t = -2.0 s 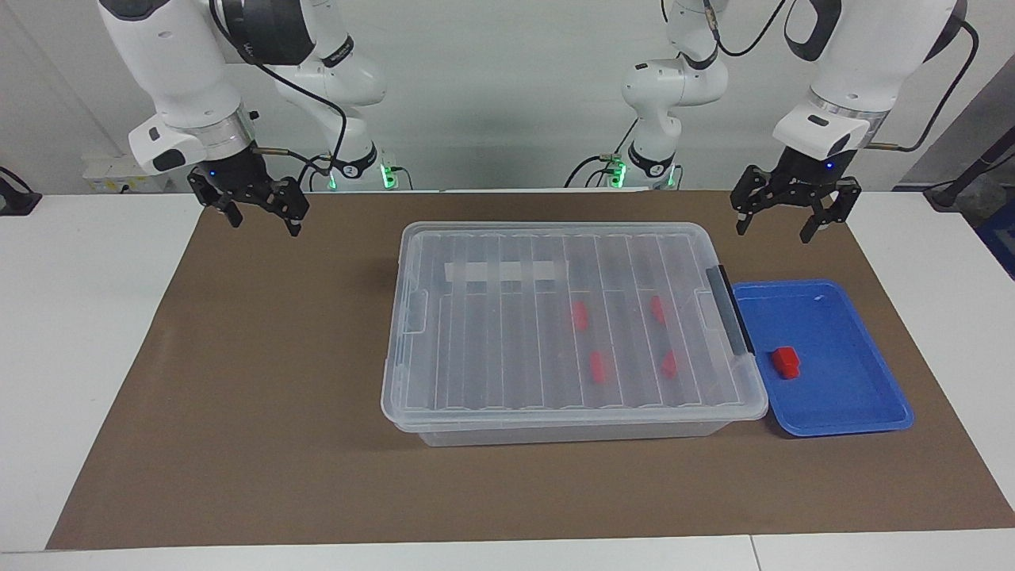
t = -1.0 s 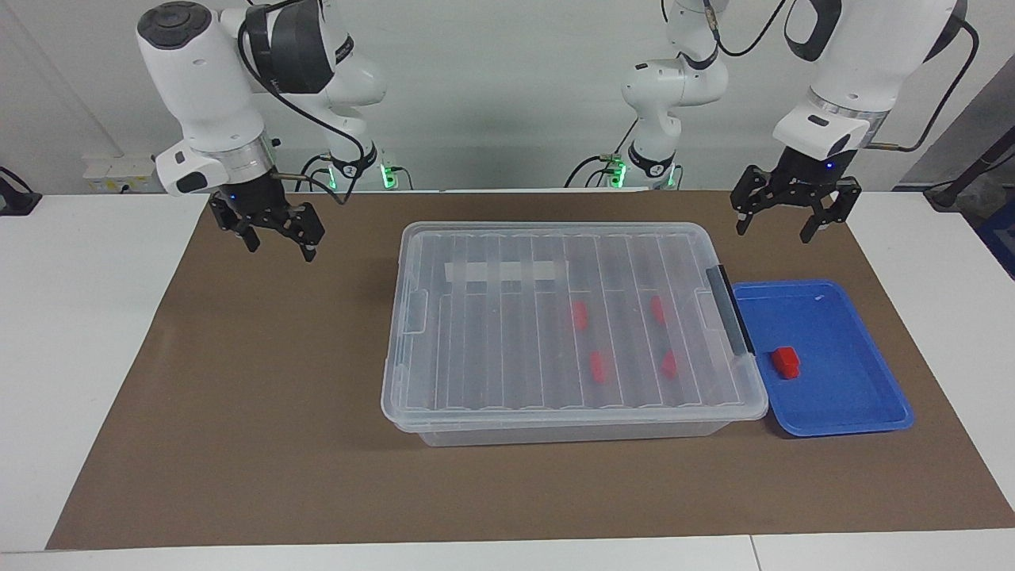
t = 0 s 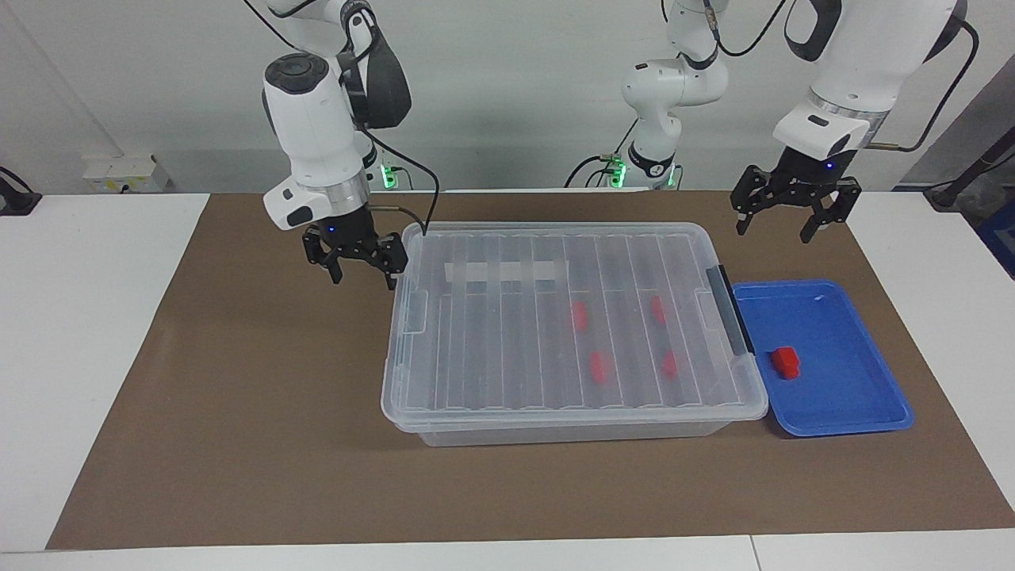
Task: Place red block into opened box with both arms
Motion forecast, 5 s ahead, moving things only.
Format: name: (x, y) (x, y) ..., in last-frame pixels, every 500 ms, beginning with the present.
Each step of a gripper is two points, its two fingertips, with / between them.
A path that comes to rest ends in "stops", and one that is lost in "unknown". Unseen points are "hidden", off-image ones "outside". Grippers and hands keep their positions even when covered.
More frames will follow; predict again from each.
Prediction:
clear plastic box lid: (568, 322) (568, 322) (568, 322) (568, 322) (560, 322) (523, 323) (496, 325) (467, 324) (447, 324) (435, 324) (427, 322)
robot's left gripper: (746, 231)/(805, 237) (746, 231)/(805, 237) (746, 231)/(805, 237) (746, 231)/(805, 237) (746, 231)/(805, 237) (746, 231)/(805, 237) (746, 231)/(805, 237) (744, 229)/(802, 235) (743, 228)/(801, 234) (756, 220)/(814, 224) (789, 270)/(841, 270)
robot's right gripper: (340, 280)/(391, 286) (365, 298)/(414, 304) (361, 299)/(411, 301) (357, 295)/(407, 295) (342, 290)/(392, 290) (312, 295)/(363, 293) (285, 299)/(337, 295) (254, 303)/(307, 294) (235, 304)/(288, 292) (226, 304)/(279, 291) (223, 304)/(276, 291)

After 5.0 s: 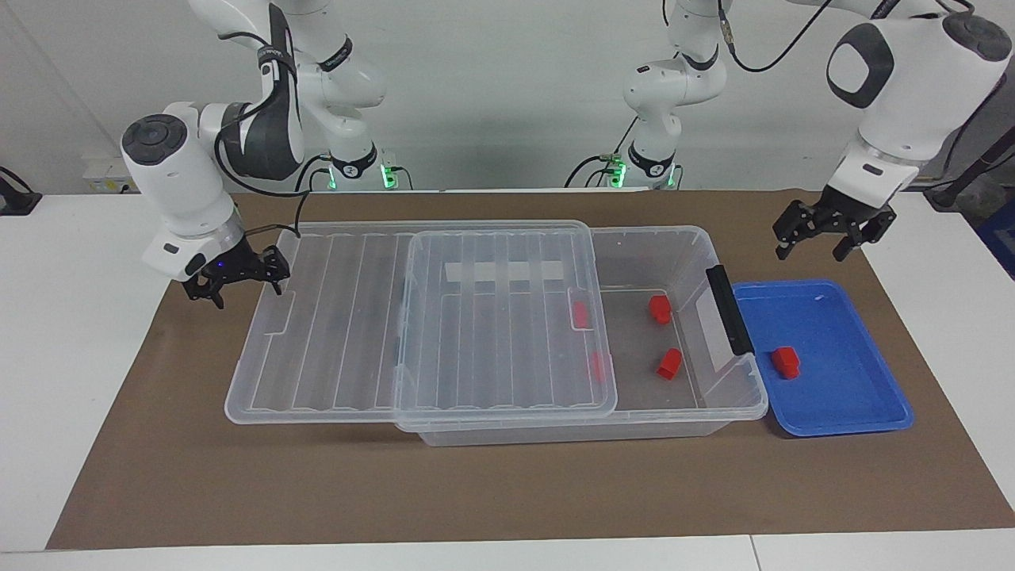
red block: (785, 362) (785, 362) (786, 362) (787, 363) (787, 363) (788, 363) (789, 364) (818, 320) (755, 293) (703, 311) (668, 329)
robot's left gripper: (790, 279)/(842, 279) (815, 324)/(862, 320) (783, 361)/(825, 358) (778, 361)/(819, 357) (776, 361)/(816, 358) (780, 363)/(808, 361) (785, 364)/(801, 363) (815, 326)/(832, 325) (756, 282)/(773, 277) (697, 319)/(712, 313) (661, 330)/(675, 325)
robot's right gripper: (222, 304)/(276, 291) (218, 288)/(274, 281) (252, 264)/(307, 268) (241, 239)/(299, 244) (228, 225)/(286, 232) stops

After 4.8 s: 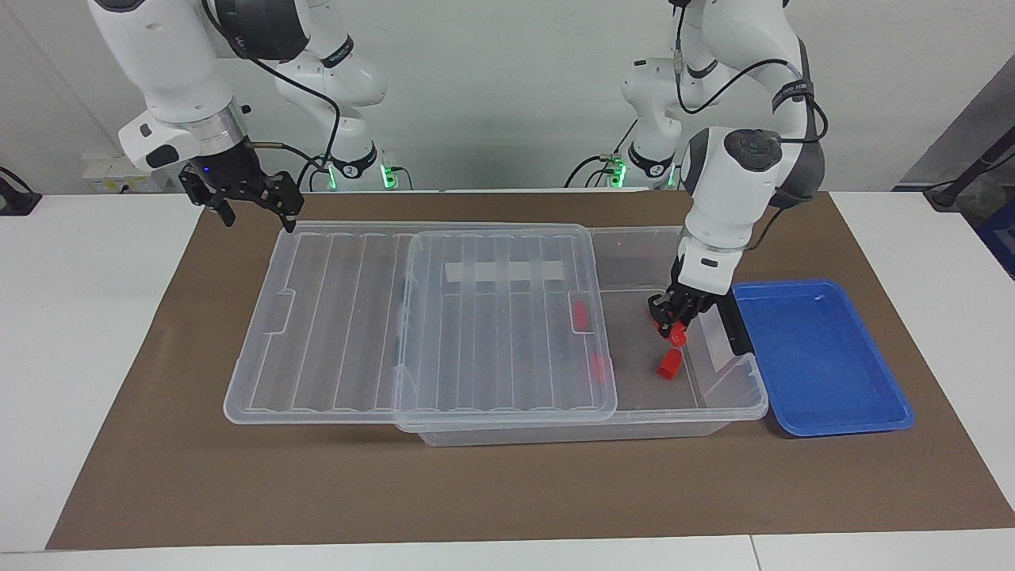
clear plastic box lid: (427, 324) (427, 324) (427, 324) (427, 324) (427, 324) (427, 324) (427, 324) (427, 324) (427, 324) (464, 322) (510, 322)
red block: (674, 332) (656, 323) (644, 322) (639, 330) stops
robot's left gripper: (665, 334)/(679, 328) (641, 321)/(655, 317) (634, 330)/(647, 326) (631, 339)/(645, 336) (620, 341)/(655, 331) (640, 324)/(680, 310) (715, 272)/(764, 260) (783, 246)/(834, 235) (792, 221)/(846, 211) (801, 216)/(854, 208) (803, 217)/(857, 209)
robot's right gripper: (233, 222)/(290, 228) (233, 222)/(290, 228) (233, 222)/(290, 228) (233, 222)/(290, 228) (225, 228)/(279, 235) (210, 262)/(224, 264) (207, 293)/(207, 293) (217, 308)/(218, 308) (248, 310)/(248, 310) (285, 309)/(285, 309) (337, 299)/(338, 299)

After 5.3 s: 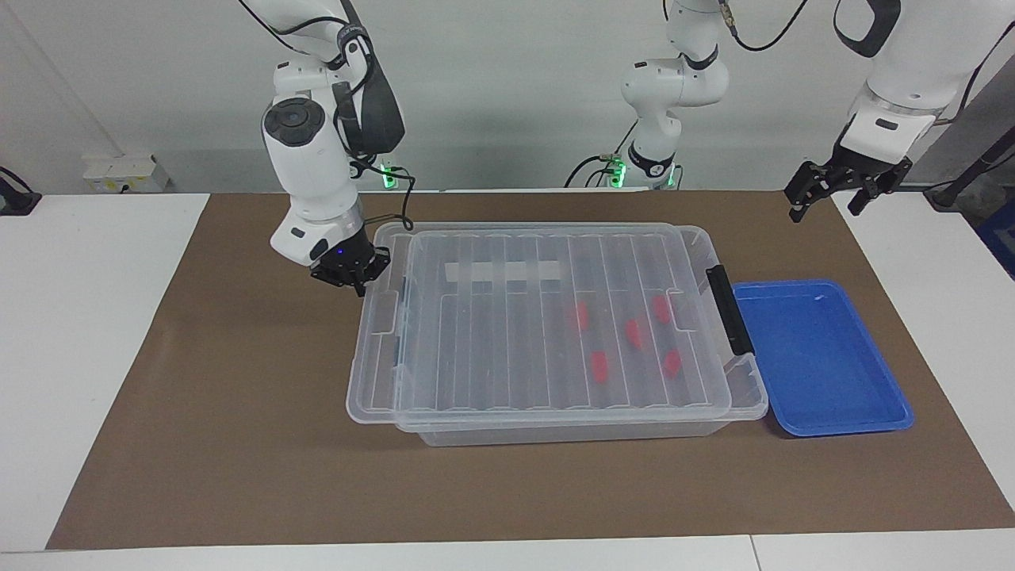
clear plastic box lid: (536, 322) (552, 322) (562, 322) stops
robot's right gripper: (361, 293)/(362, 293) (377, 288)/(378, 288) (386, 286)/(387, 286) (389, 287)/(390, 287) (359, 277)/(359, 277) (293, 268)/(319, 266) (241, 238)/(296, 239) (251, 209)/(309, 216) (247, 211)/(305, 217) (247, 207)/(305, 214) (240, 201)/(298, 207)

